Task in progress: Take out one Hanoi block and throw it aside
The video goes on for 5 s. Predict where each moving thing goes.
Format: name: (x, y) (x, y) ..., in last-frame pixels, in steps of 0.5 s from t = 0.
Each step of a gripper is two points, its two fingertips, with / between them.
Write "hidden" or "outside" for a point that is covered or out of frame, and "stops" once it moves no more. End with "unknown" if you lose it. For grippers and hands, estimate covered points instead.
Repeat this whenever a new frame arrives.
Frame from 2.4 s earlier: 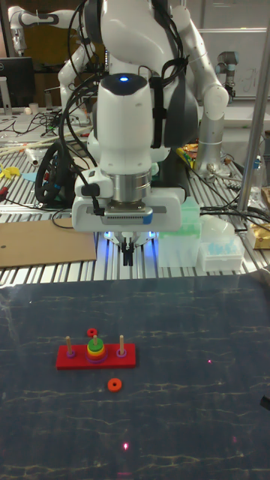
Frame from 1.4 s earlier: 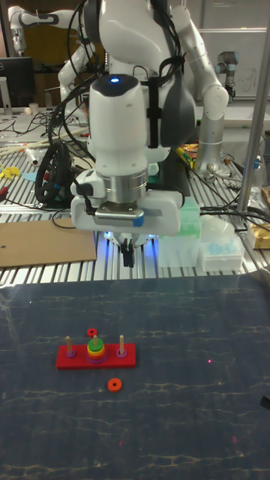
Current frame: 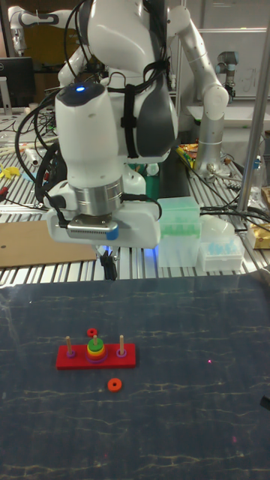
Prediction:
robot gripper: (108, 278)/(113, 279) (109, 278)/(113, 279) (109, 278)/(113, 280) (106, 280)/(111, 282) (101, 285)/(105, 286) (95, 289)/(99, 291) (93, 295)/(97, 297) (93, 304)/(97, 305) (92, 310)/(96, 312) (91, 317)/(95, 319) (90, 323)/(94, 325)

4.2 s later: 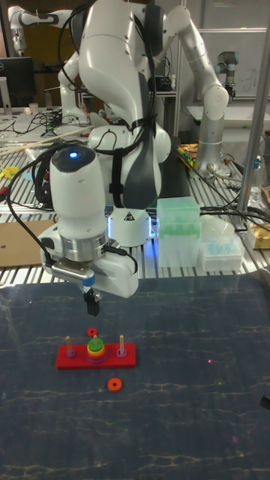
robot gripper: (91, 313)/(95, 315) (90, 319)/(95, 321) (90, 326)/(94, 328) (90, 326)/(94, 328) (90, 327)/(95, 329) (91, 328)/(95, 330) (92, 331)/(96, 333) (92, 333)/(97, 335) (92, 333)/(97, 336) (90, 333)/(100, 337) (84, 330)/(106, 340)

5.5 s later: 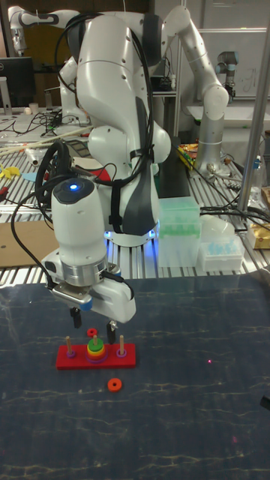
robot gripper: (78, 327)/(111, 342) (79, 331)/(112, 347) (80, 336)/(112, 352) (80, 337)/(112, 353) (80, 338)/(113, 354) (80, 339)/(113, 355) (79, 340)/(112, 356) (81, 341)/(111, 356) (85, 343)/(107, 353) (89, 345)/(103, 351) (88, 342)/(102, 349)

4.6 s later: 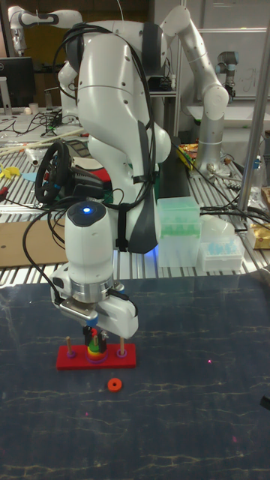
green ring block: (96, 345) (95, 343) (95, 340) (95, 334) (95, 335) (94, 345) (92, 356) (88, 369) (86, 375) (85, 378) (84, 382)
robot gripper: (89, 345)/(103, 351) (88, 342)/(102, 348) (87, 339)/(102, 346) (88, 333)/(103, 341) (87, 334)/(103, 341) (86, 343)/(102, 351) (84, 355)/(100, 363) (80, 368)/(96, 376) (77, 373)/(97, 383) (73, 372)/(100, 384) (70, 371)/(104, 386)

